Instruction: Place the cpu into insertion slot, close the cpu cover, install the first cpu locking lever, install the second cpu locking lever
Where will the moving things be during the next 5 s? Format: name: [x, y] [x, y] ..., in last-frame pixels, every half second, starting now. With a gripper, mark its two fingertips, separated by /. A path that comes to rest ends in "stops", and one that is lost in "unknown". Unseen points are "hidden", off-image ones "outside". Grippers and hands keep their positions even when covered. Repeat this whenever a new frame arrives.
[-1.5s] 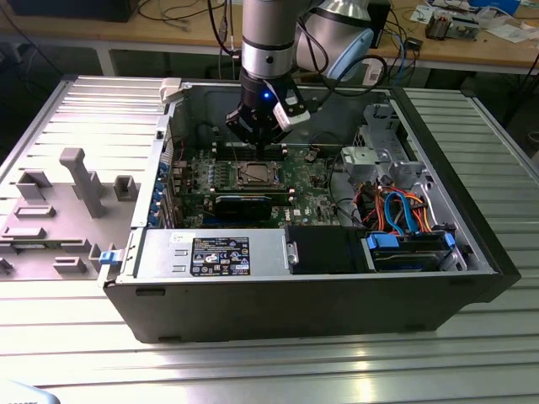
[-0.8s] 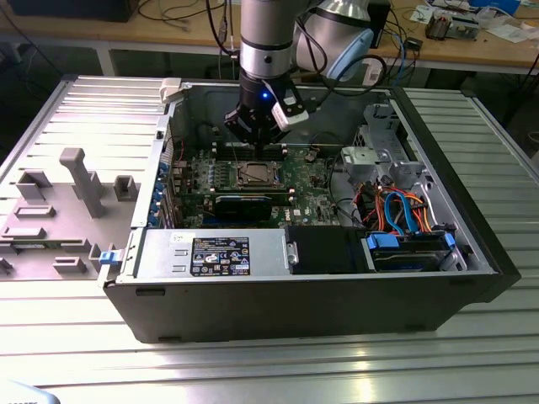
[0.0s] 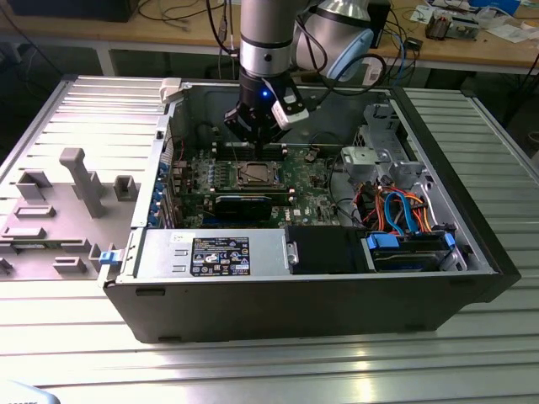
gripper: [258, 158]/[258, 158] [258, 158]/[257, 158] [257, 158]/[256, 158] [256, 157]/[256, 157] [256, 157]/[256, 157] [256, 157]/[256, 157] [253, 157]/[253, 157] [250, 157]/[250, 157] [248, 156]/[248, 156] stops

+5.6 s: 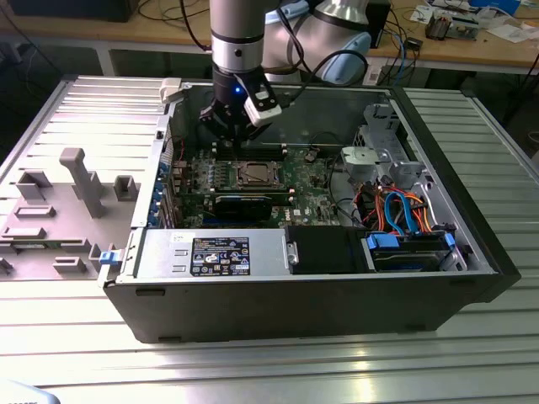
gripper: [237, 156]/[237, 156] [235, 156]/[234, 156] [233, 155]/[233, 155] [232, 154]/[232, 154] [232, 153]/[232, 153] [232, 151]/[232, 151] [232, 149]/[232, 149] [232, 149]/[232, 149] [230, 149]/[229, 149] stops

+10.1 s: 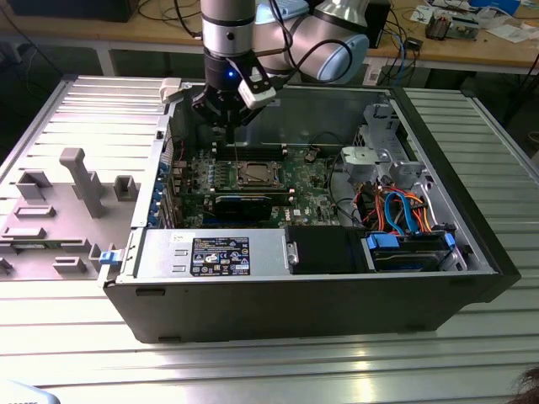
metal cpu locking lever: [236, 149] [236, 149] [237, 149] [237, 149] [238, 149] [238, 149] [238, 149] [243, 150] [247, 151] [251, 153] [253, 153]

